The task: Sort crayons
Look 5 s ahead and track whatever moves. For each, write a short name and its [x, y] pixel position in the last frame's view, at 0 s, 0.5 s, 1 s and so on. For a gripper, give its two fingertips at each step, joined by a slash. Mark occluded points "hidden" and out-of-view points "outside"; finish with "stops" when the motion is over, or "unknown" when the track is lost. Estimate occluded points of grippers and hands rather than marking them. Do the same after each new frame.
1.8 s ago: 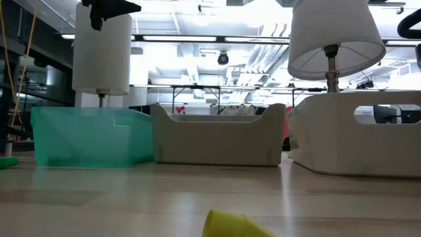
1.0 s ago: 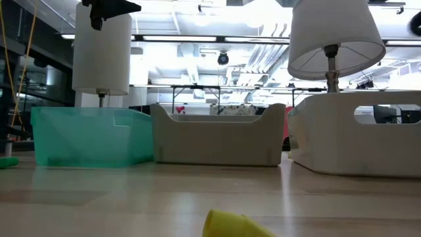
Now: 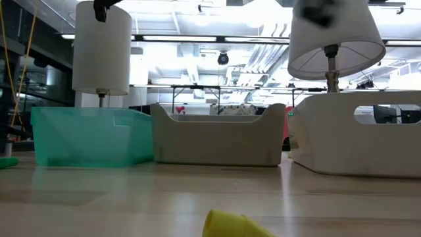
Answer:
dark crayon: hidden [209, 1] [205, 4] [205, 61] hidden hidden hidden hidden hidden hidden hidden
robot's left gripper: outside outside outside outside outside outside outside outside outside outside [47, 39]/[20, 25]
robot's right gripper: outside outside outside [194, 54]/[194, 54] [222, 116]/[222, 116] [220, 121]/[224, 120] [234, 57]/[236, 63] [265, 2]/[269, 12] [314, 38]/[319, 48] [314, 31]/[315, 49] [313, 32]/[314, 50]

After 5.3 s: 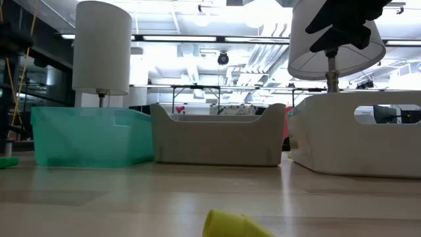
dark crayon: hidden hidden hidden hidden hidden hidden [206, 6] [213, 9] [221, 11] [234, 12] [242, 17]
robot's left gripper: outside outside outside outside outside [157, 2]/[157, 2] [215, 25]/[215, 25] [223, 23]/[223, 23] [222, 24]/[222, 24] [192, 34]/[196, 27] outside
robot's right gripper: [308, 34]/[311, 50] [302, 39]/[308, 54] [309, 44]/[314, 60] [311, 45]/[315, 60] [310, 44]/[314, 59] outside/[273, 8] outside/[233, 8] outside/[220, 7] [219, 1]/[219, 2] [243, 5]/[243, 6] [243, 9]/[243, 9]

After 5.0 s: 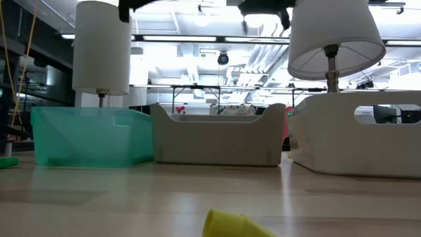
robot's right gripper: [240, 12]/[240, 12] [220, 105]/[220, 105] [219, 123]/[222, 123] [241, 57]/[248, 64] [365, 56]/[370, 70] outside/[417, 116] [407, 149]/[397, 149] [389, 149]/[384, 148] [391, 168]/[387, 164] [397, 171]/[397, 170] [392, 144]/[392, 144]

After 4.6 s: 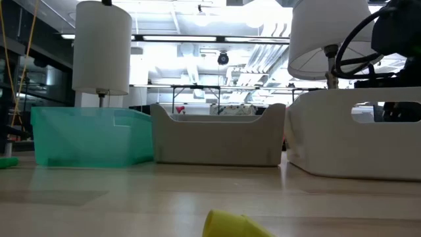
robot's left gripper: outside outside outside outside outside outside outside outside outside outside [195, 7]/[195, 7]
robot's right gripper: [397, 171]/[397, 170] [390, 131]/[390, 131] [307, 51]/[307, 51] [239, 13]/[239, 13] outside outside outside outside outside [230, 7]/[231, 10] [251, 16]/[252, 20]

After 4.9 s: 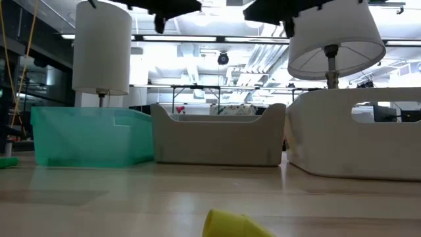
robot's left gripper: [202, 7]/[202, 7] outside [152, 13]/[152, 13] [46, 52]/[46, 52] [2, 116]/outside outside outside outside outside [164, 1]/[164, 1] [205, 24]/[205, 24]
robot's right gripper: [242, 13]/[243, 16] outside outside/[266, 3] [253, 16]/[255, 20] [254, 24]/[255, 28] [259, 37]/[261, 40] [262, 42]/[263, 44] outside outside outside outside/[208, 11]

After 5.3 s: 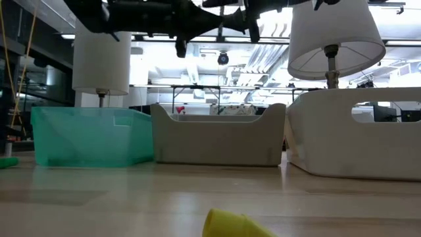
dark crayon: [221, 22] [220, 19] [219, 16] [221, 14] [237, 59] hidden hidden hidden hidden hidden hidden
robot's left gripper: [222, 23]/[222, 23] [220, 20]/[220, 20] [220, 16]/[220, 16] [215, 31]/[217, 28] [176, 43]/[177, 33] [154, 26]/[155, 15] [154, 23]/[154, 12] [151, 18]/[151, 7] [151, 18]/[151, 6] [150, 21]/[151, 10] [150, 22]/[151, 11]
robot's right gripper: [204, 5]/[210, 21] outside/[217, 8] [215, 3]/[218, 10] [220, 6]/[220, 6] [231, 47]/[231, 47] [219, 120]/[219, 120] [222, 125]/[224, 125] [230, 93]/[236, 97] [320, 91]/[331, 100] [354, 132]/[375, 139] [369, 149]/[392, 155]

